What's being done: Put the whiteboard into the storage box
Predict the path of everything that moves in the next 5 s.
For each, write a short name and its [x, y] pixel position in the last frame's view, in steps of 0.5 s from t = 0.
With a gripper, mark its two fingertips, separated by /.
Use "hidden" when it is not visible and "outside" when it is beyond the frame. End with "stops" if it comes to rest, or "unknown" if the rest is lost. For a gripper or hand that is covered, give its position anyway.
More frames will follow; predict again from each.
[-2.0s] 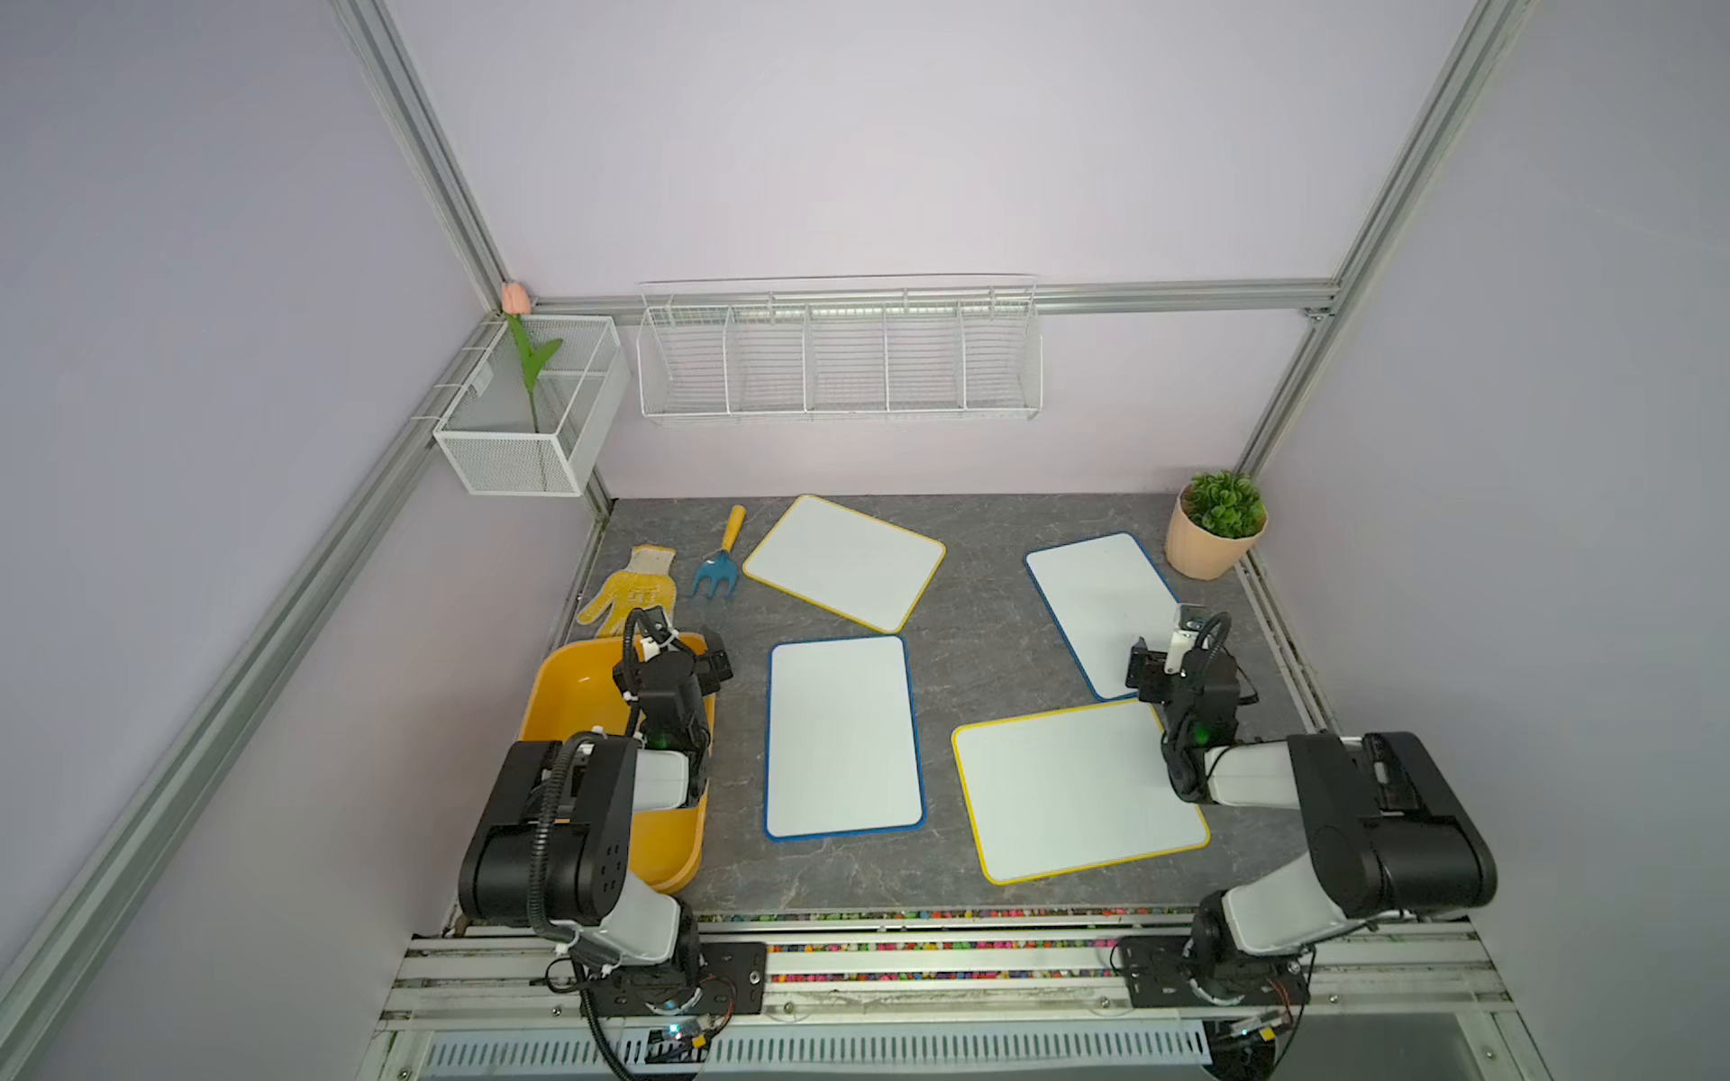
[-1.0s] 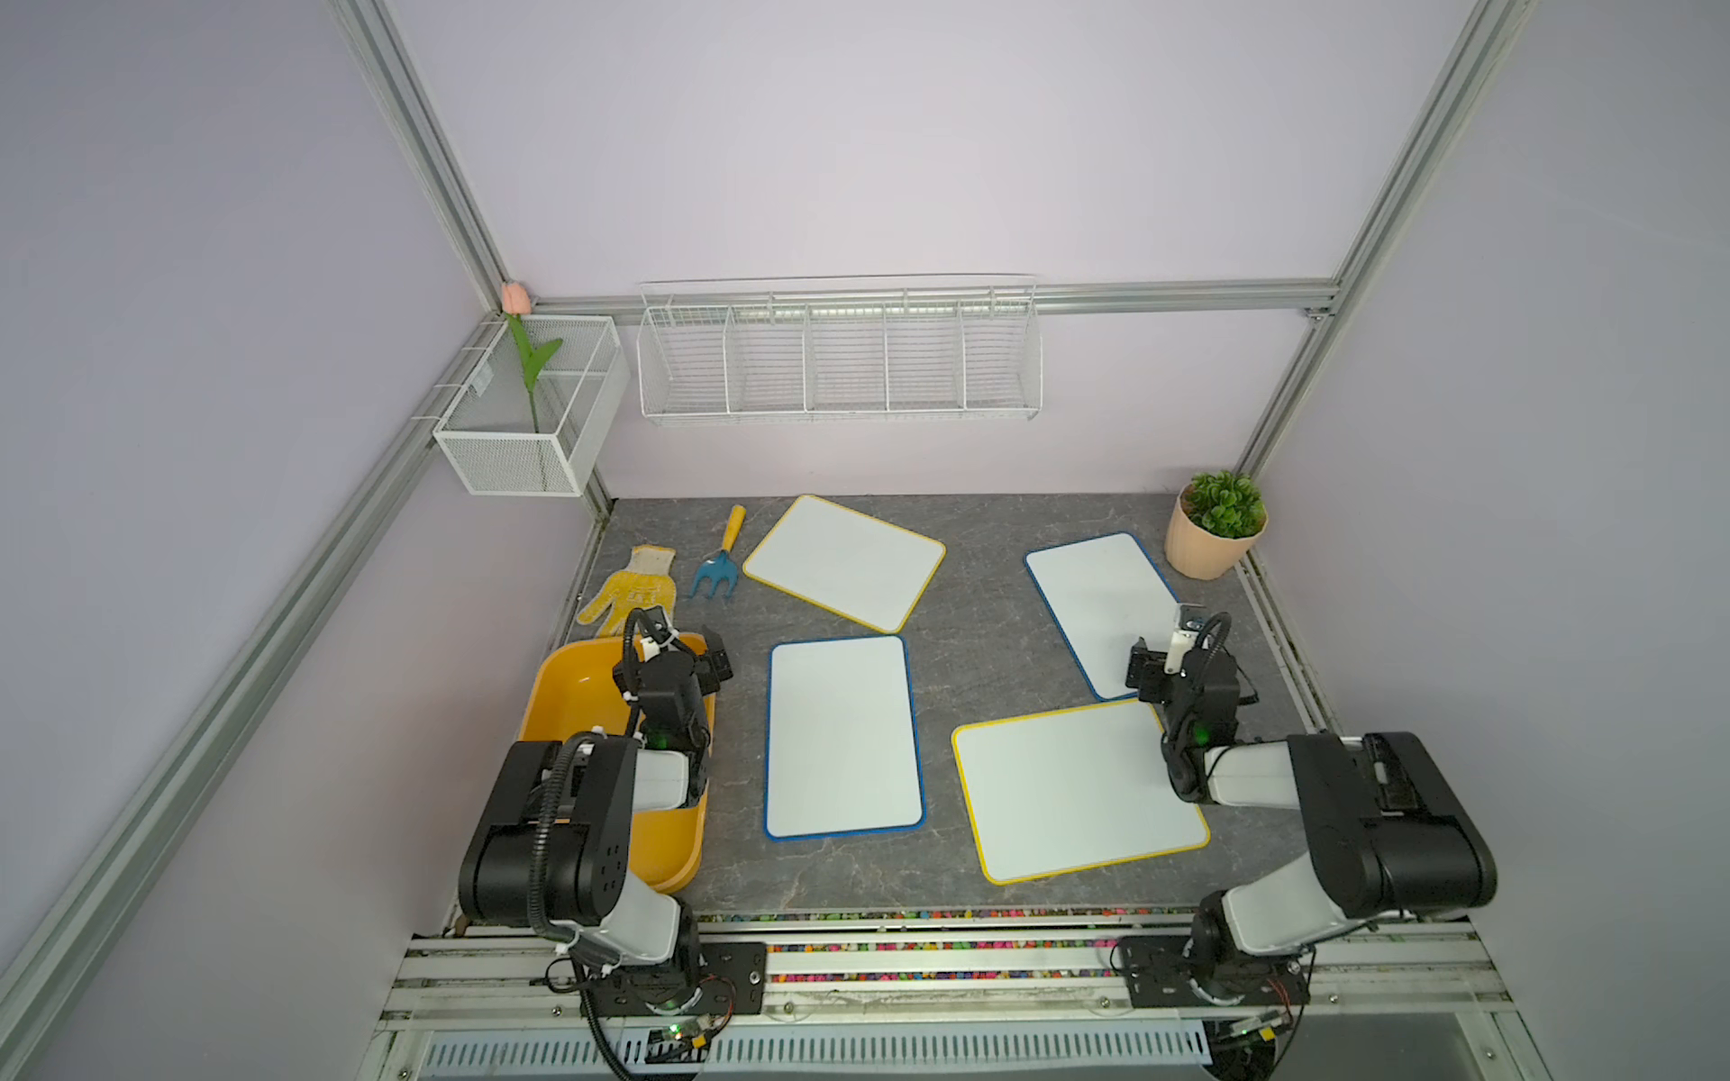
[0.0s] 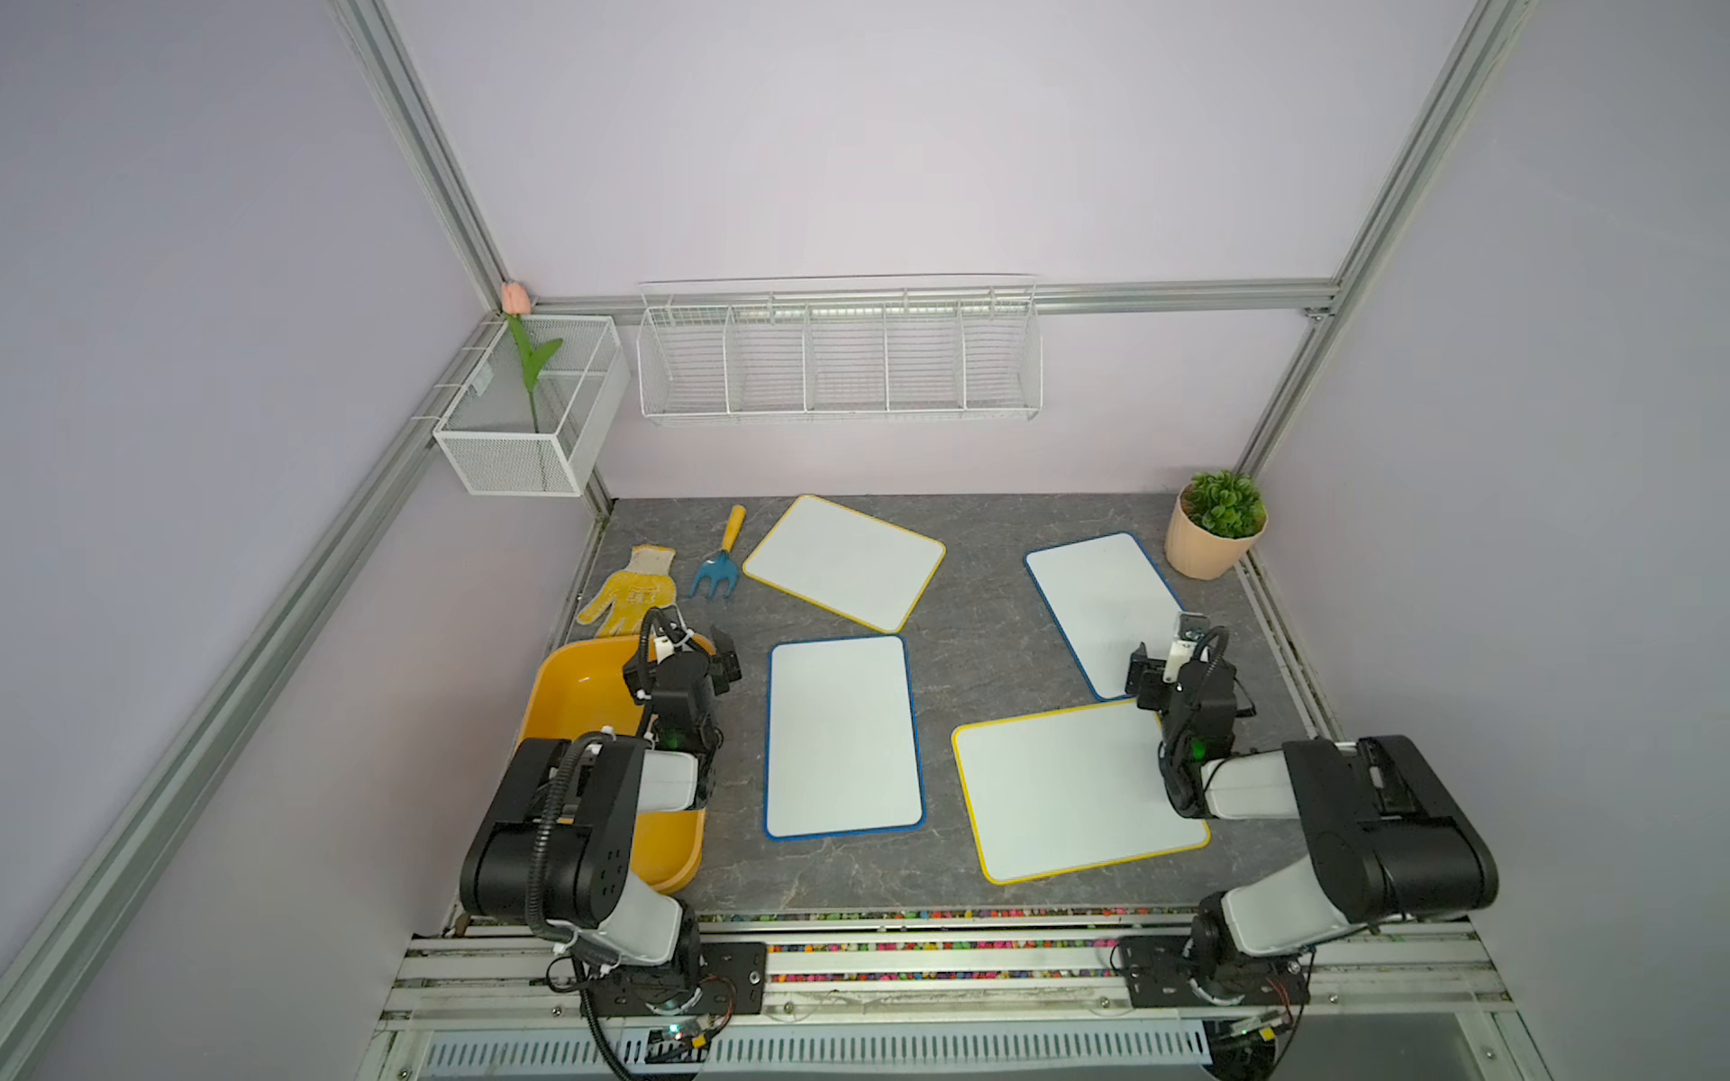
robot's left gripper: [642, 649]/[709, 631] [622, 617]/[692, 595] [634, 616]/[704, 596] [700, 584]/[773, 570] [736, 673]/[805, 658] [767, 711]/[833, 697] [765, 724]/[831, 711] [752, 716]/[816, 700] [762, 725]/[825, 710] [786, 703]/[845, 687] [793, 696]/[850, 679]
robot's right gripper: [1144, 646]/[1205, 654] [1139, 645]/[1201, 651] [1146, 588]/[1213, 593] [1109, 593]/[1170, 604] [975, 659]/[1033, 657] [908, 706]/[965, 697] [902, 716]/[958, 712] [894, 723]/[950, 721] [880, 729]/[936, 726] [872, 724]/[928, 720] [881, 696]/[932, 706]

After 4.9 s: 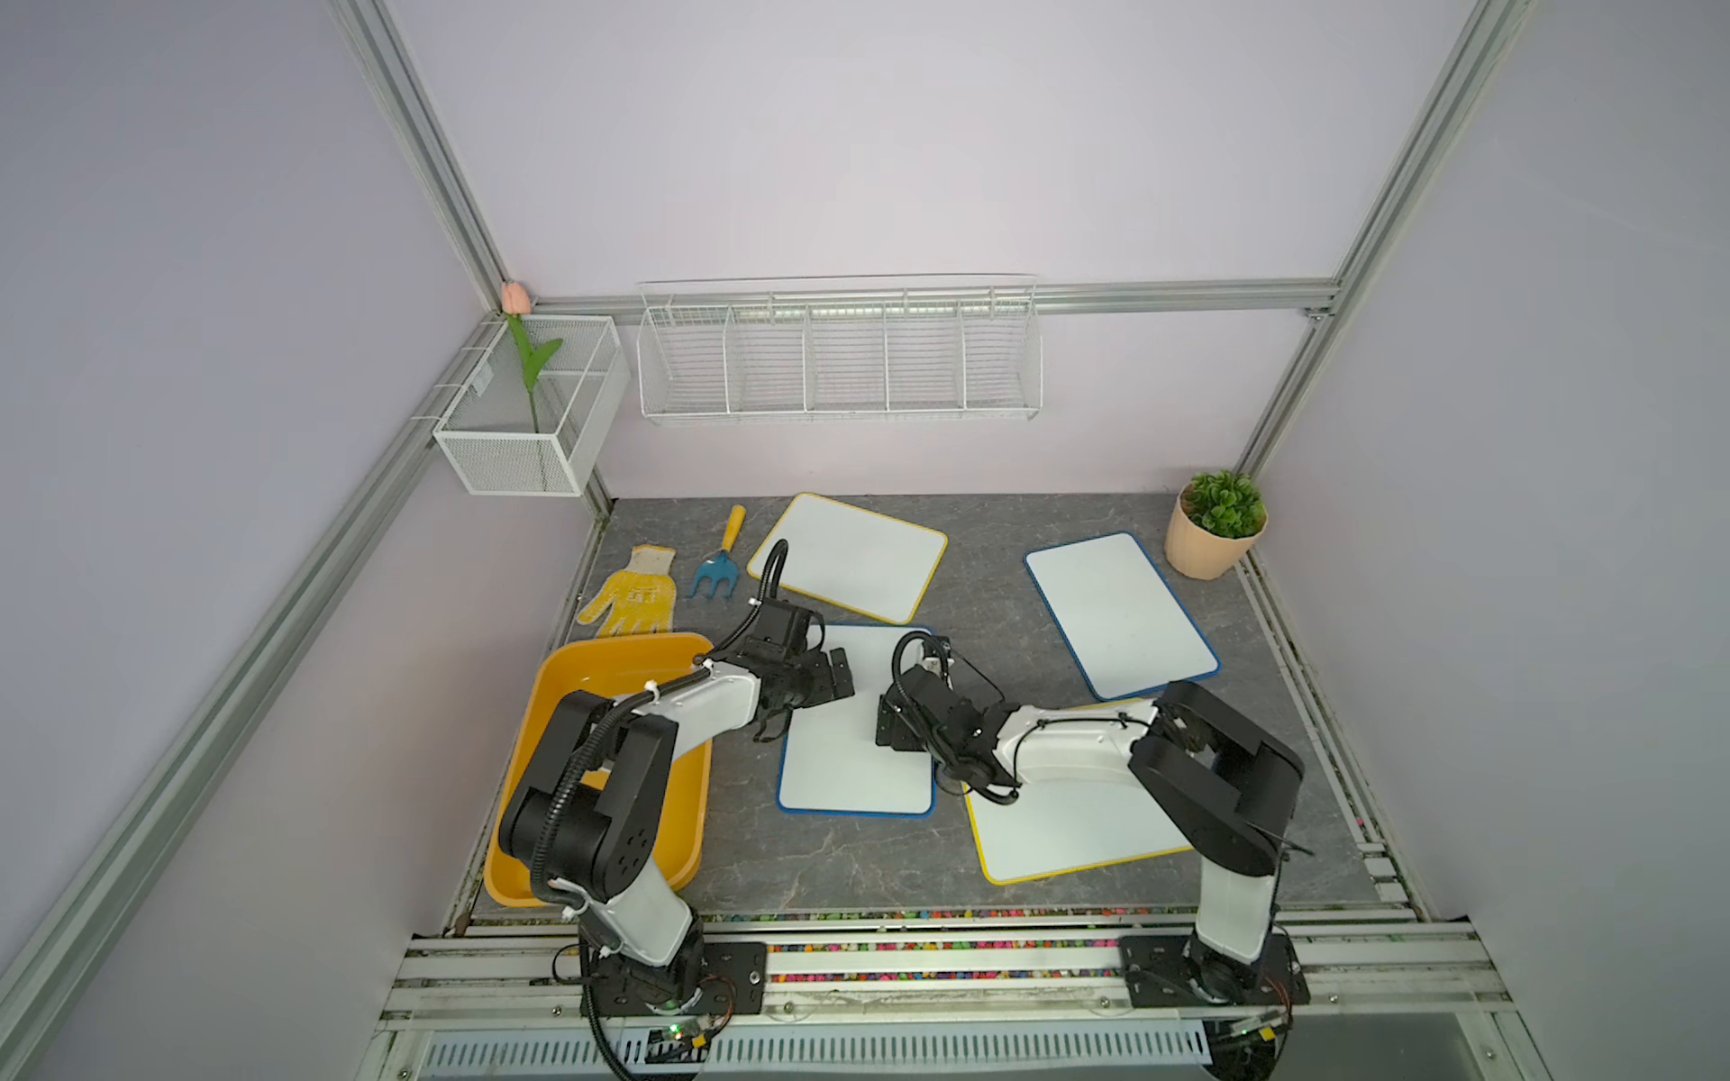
blue-framed whiteboard: [860, 716] [855, 710] [851, 707] [865, 714] [879, 721] [881, 722] [878, 722] [876, 719] [889, 715] [916, 697] [947, 676]
yellow storage box: [608, 762] [608, 762] [608, 762] [608, 762] [608, 762] [608, 762] [608, 762] [608, 762] [608, 762] [636, 760] [671, 757]
robot's left gripper: [792, 696]/[850, 680] [789, 692]/[846, 677] [789, 690]/[847, 674] [796, 690]/[852, 674] [809, 694]/[863, 676] [811, 695]/[865, 676] [810, 698]/[863, 677] [807, 706]/[861, 684] [791, 681]/[853, 662] [703, 715]/[773, 689] [689, 761]/[751, 721]
robot's right gripper: [878, 710]/[932, 714] [885, 673]/[927, 698] [870, 671]/[898, 712] [864, 686]/[895, 724] [881, 687]/[913, 727] [894, 679]/[922, 716] [902, 693]/[914, 710] [909, 698]/[914, 704] [924, 691]/[925, 693] [956, 678]/[958, 679] [987, 673]/[989, 674]

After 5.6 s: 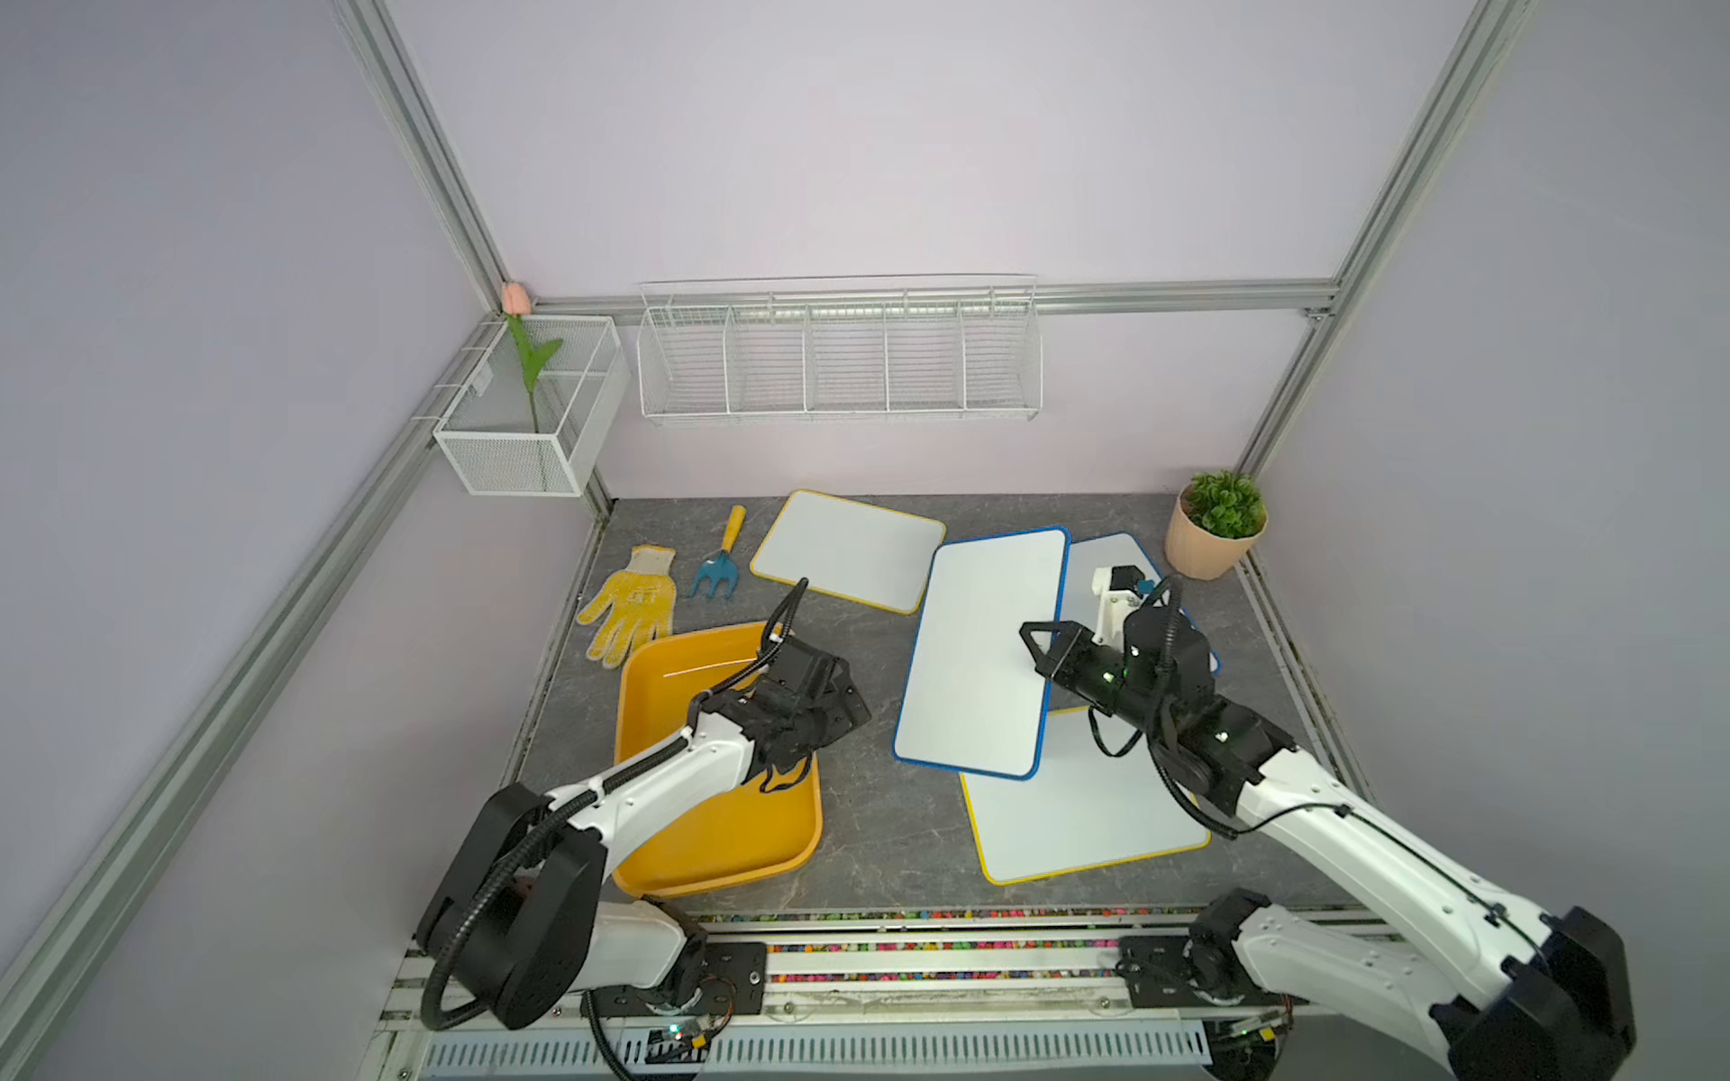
blue-framed whiteboard: [984, 651] [967, 644] [936, 647] [843, 693] [791, 724] [780, 734] [785, 739] [784, 750] [784, 751] [768, 753] [762, 754]
yellow storage box: [714, 754] [753, 743] [784, 735] [784, 735] [784, 737] [781, 738] [781, 738] [784, 738] [784, 738] [764, 740] [757, 740]
robot's left gripper: [803, 738]/[858, 702] [865, 655]/[927, 632] [714, 626]/[786, 602] [667, 659]/[737, 631] stops
robot's right gripper: [1023, 626]/[1025, 628] [1070, 599]/[1073, 601] [963, 615]/[965, 616] [842, 656]/[844, 657] [806, 687]/[808, 688] [794, 690]/[802, 692] [786, 694]/[833, 704] [811, 680]/[864, 681] [858, 691]/[914, 696] [805, 740]/[858, 756] [821, 713]/[872, 732]

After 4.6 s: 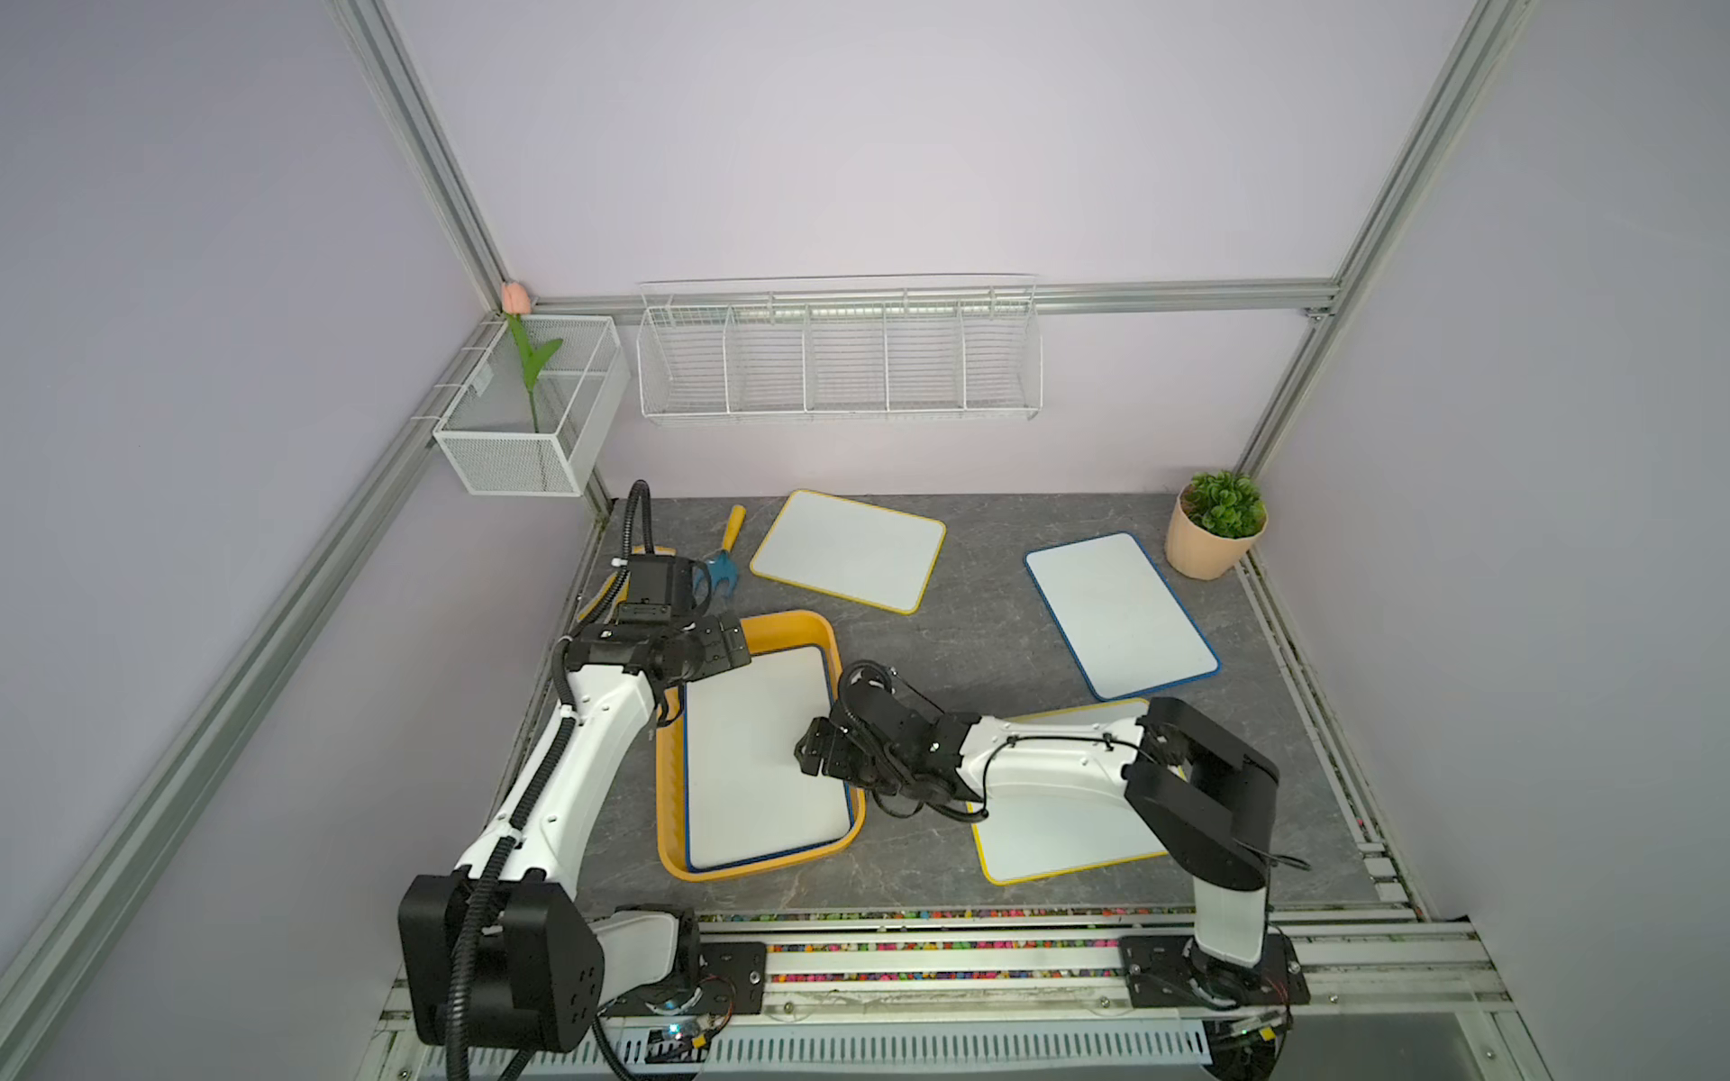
robot's left gripper: [662, 666]/[732, 643] [662, 666]/[733, 643] [662, 666]/[733, 643] [666, 666]/[736, 643] [821, 662]/[892, 673] [960, 671]/[1022, 698] [997, 697]/[1056, 725] stops
robot's right gripper: [797, 746]/[851, 763] [823, 711]/[874, 730] [774, 735]/[827, 751] [826, 731]/[879, 749] [1016, 698]/[1069, 736] [1135, 765]/[1183, 818] [1119, 793]/[1163, 849] [1107, 789]/[1146, 847] stops

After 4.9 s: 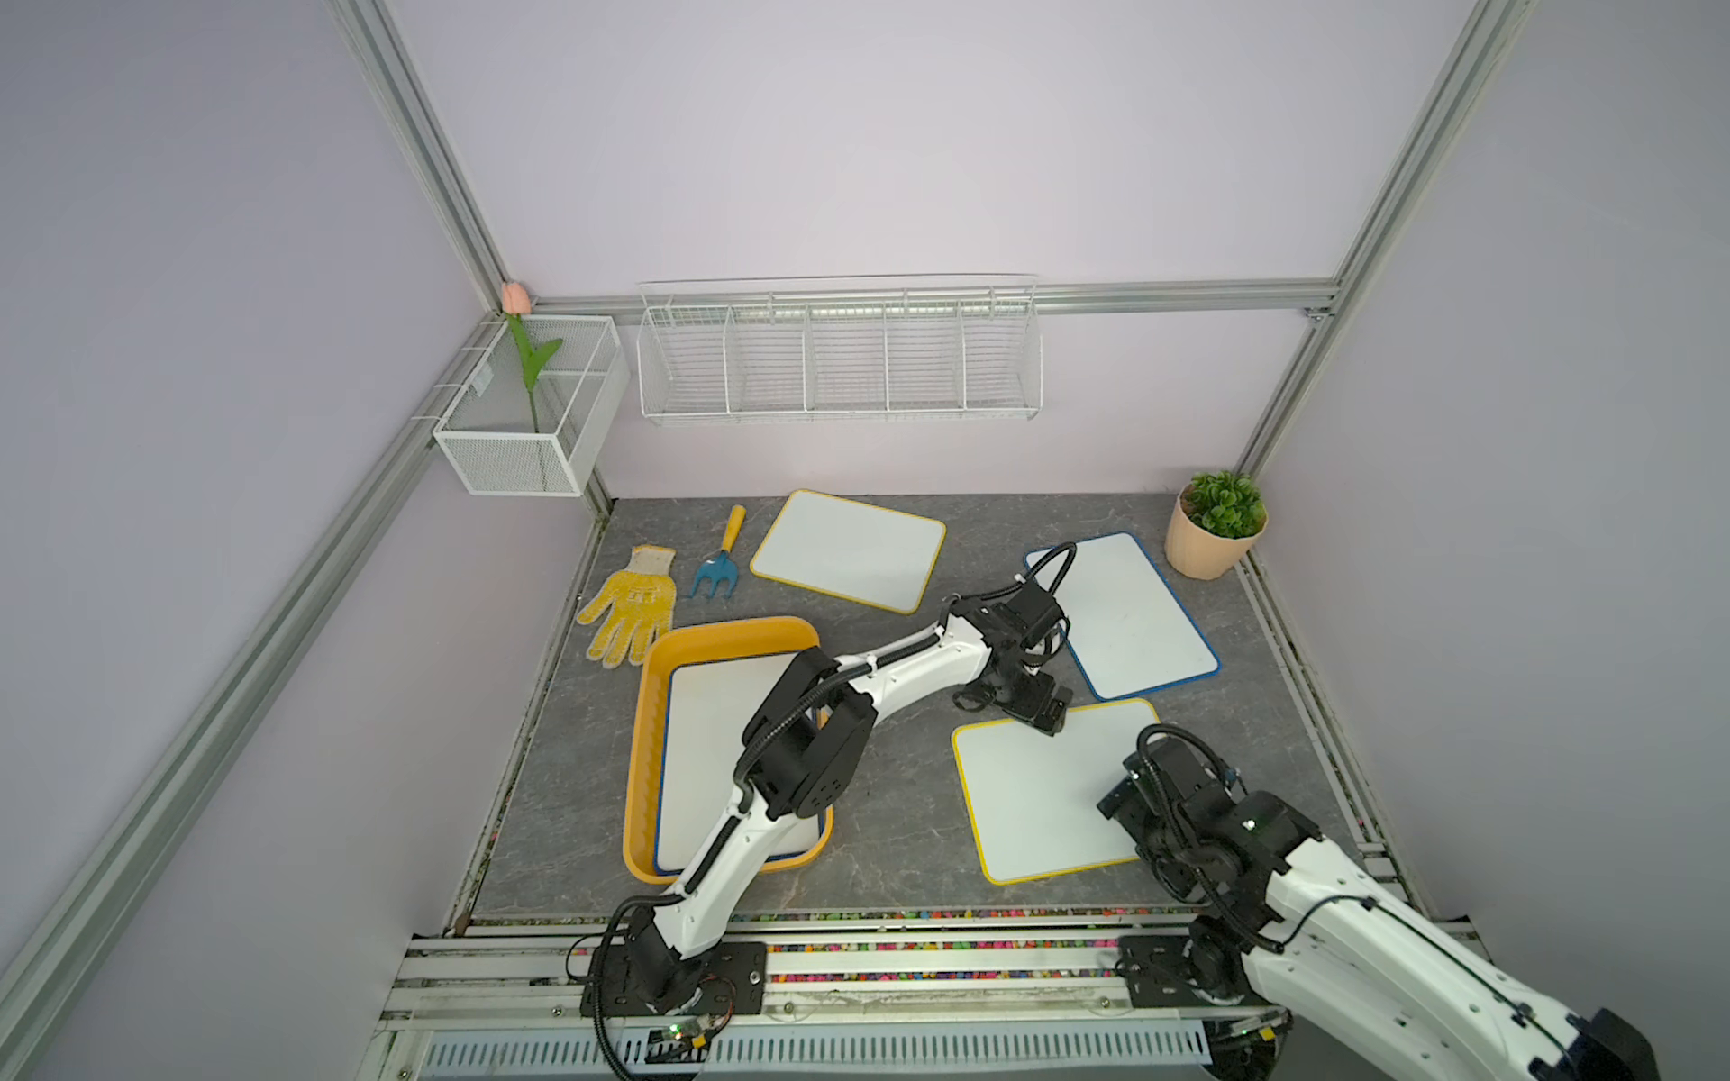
yellow-framed whiteboard: [1076, 789] [1062, 778] [1035, 773] [998, 773] [973, 768] [962, 751] [956, 738] [970, 722] stops
robot's left gripper: [1003, 703]/[1060, 728] [1004, 703]/[1062, 728] [986, 708]/[1042, 734] [931, 721]/[990, 740] [898, 733]/[959, 748] [890, 735]/[951, 747] [881, 745]/[944, 757] [894, 741]/[958, 751] [900, 715]/[963, 712] [876, 708]/[939, 694] [877, 709]/[938, 690]
robot's right gripper: [1110, 802]/[1156, 857] [1098, 799]/[1143, 853] [1076, 779]/[1118, 830] [1028, 765]/[1076, 808] [998, 749]/[1051, 781] [988, 719]/[1042, 744] [974, 689]/[1025, 710] [975, 658]/[1024, 674] [985, 654]/[1037, 660] [1001, 684]/[1054, 688] [1001, 693]/[1054, 696]

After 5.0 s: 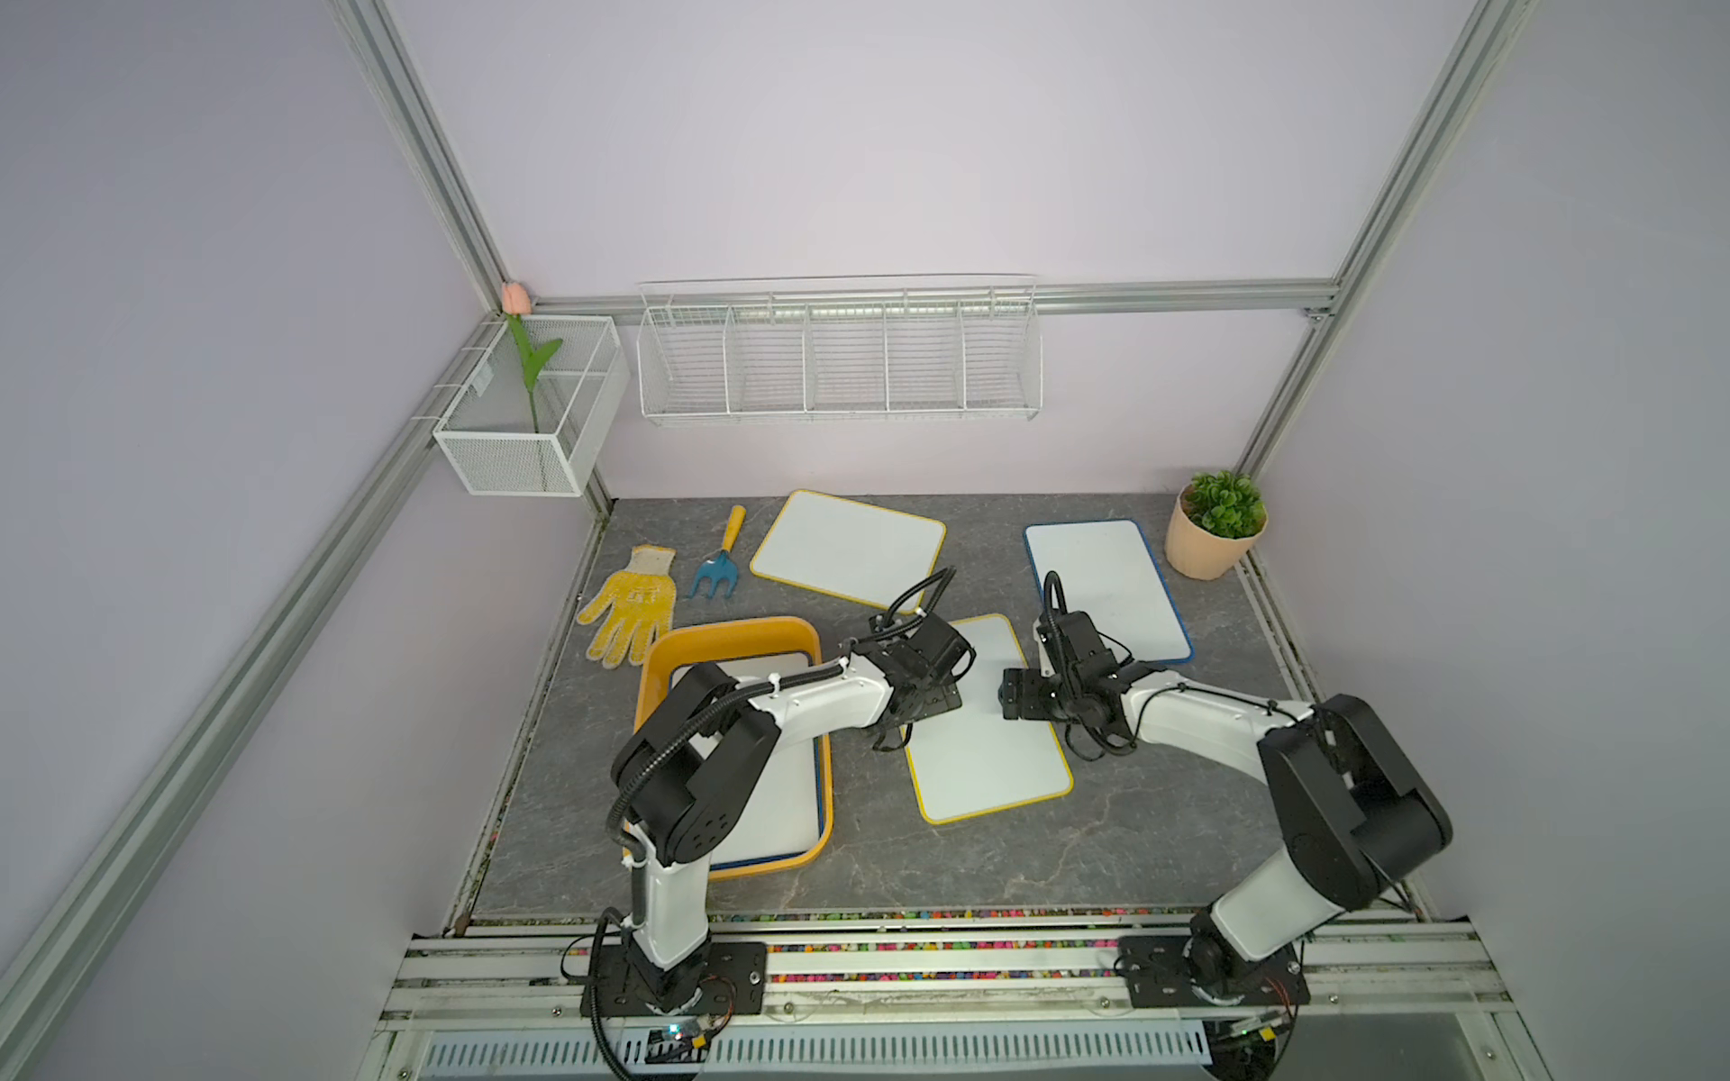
robot's left gripper: [877, 709]/[938, 690] [891, 707]/[950, 683] [901, 705]/[958, 678] [903, 714]/[956, 678] [897, 718]/[940, 670] [894, 719]/[932, 668] [885, 713]/[941, 681] [898, 701]/[946, 661] [911, 695]/[943, 643] [911, 700]/[946, 658] [923, 677]/[942, 657]
robot's right gripper: [1001, 693]/[1054, 696] [1000, 695]/[1053, 698] [995, 693]/[1047, 696] [992, 691]/[1045, 695] [986, 683]/[1037, 689] [985, 677]/[1034, 685] [983, 677]/[1033, 684] stops

